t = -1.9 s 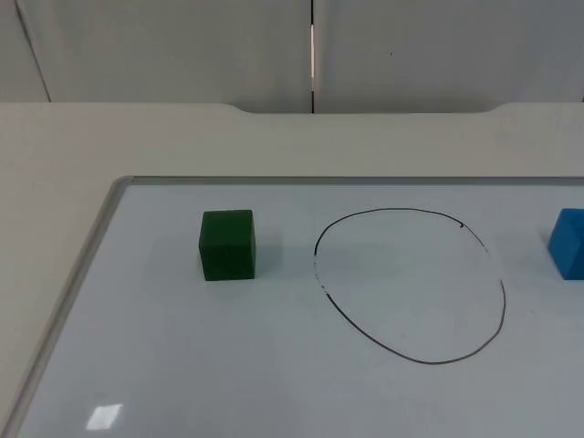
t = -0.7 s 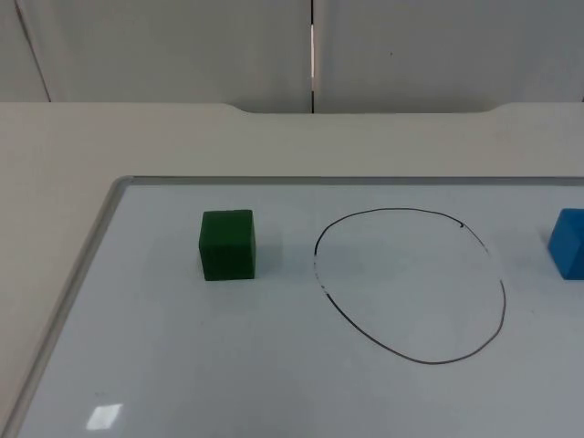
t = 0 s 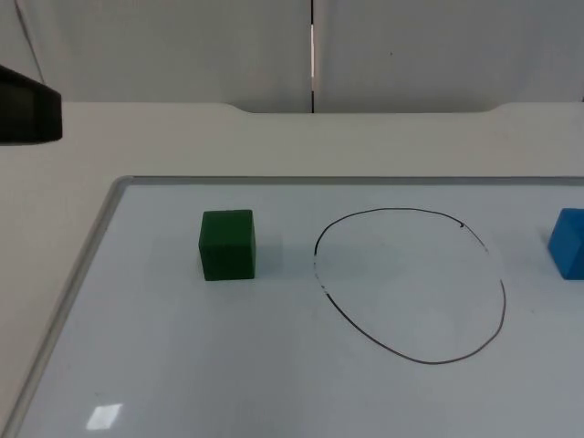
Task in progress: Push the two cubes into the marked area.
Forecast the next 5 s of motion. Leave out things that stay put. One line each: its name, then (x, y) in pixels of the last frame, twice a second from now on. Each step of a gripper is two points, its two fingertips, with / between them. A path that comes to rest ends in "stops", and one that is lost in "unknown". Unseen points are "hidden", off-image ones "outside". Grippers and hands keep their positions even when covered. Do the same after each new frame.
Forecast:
green cube: (227, 245) (227, 245) (227, 245) (227, 245) (227, 245) (227, 245) (234, 246) (245, 248) (255, 250) (257, 251) (272, 252)
robot's left gripper: outside/(43, 121) (65, 161)/(121, 141) (125, 181)/(125, 181) (144, 207)/(144, 207) (171, 214)/(171, 214) (160, 230)/(160, 230) (188, 248)/(188, 248) (205, 244)/(205, 244) (228, 250)/(228, 250) (231, 249)/(231, 249) (242, 253)/(242, 253)

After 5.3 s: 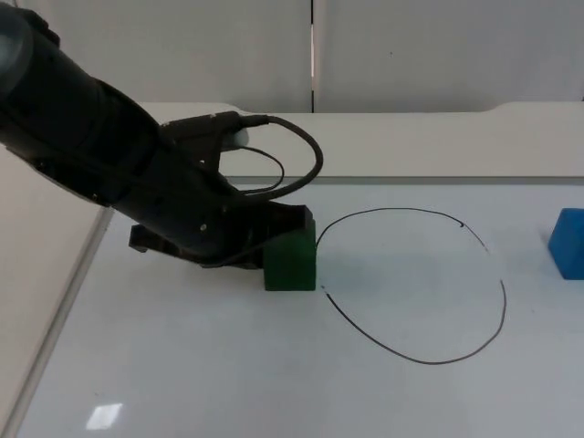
green cube: (290, 255) (292, 255) (307, 257) (317, 259) (321, 259) (342, 258) (362, 257) (365, 257) (381, 258) stops
robot's left gripper: (262, 260)/(262, 260) (263, 261)/(263, 261) (277, 266)/(277, 266) (285, 270)/(285, 270) (290, 271)/(290, 271) (314, 274)/(314, 274) (333, 257)/(333, 257) (334, 256)/(334, 256) (351, 264)/(351, 264) (342, 228)/(342, 228) (208, 56)/(208, 56)

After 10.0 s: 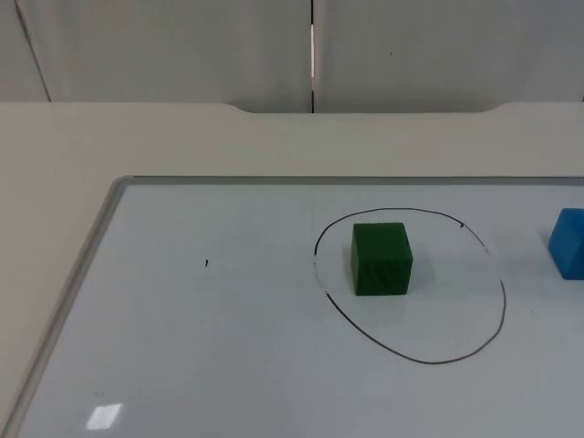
blue cube: (582, 244) (582, 244) (582, 244) (582, 244) (582, 244) (579, 244) (573, 244) (562, 244) (548, 245) (542, 245) (524, 247)
robot's right gripper: outside outside outside outside outside outside outside outside outside outside (578, 249)/(579, 249)

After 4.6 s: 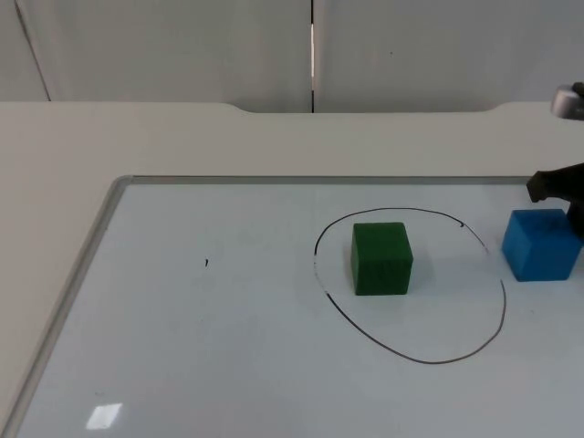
blue cube: (542, 245) (520, 248) (498, 251) (481, 254) (478, 255) (470, 256) (450, 260) stops
robot's right gripper: outside (571, 248)/(572, 248) (558, 247)/(558, 247) (542, 249)/(542, 249) (539, 253)/(539, 253) (536, 258)/(536, 258) (529, 253)/(529, 253) outside outside outside outside

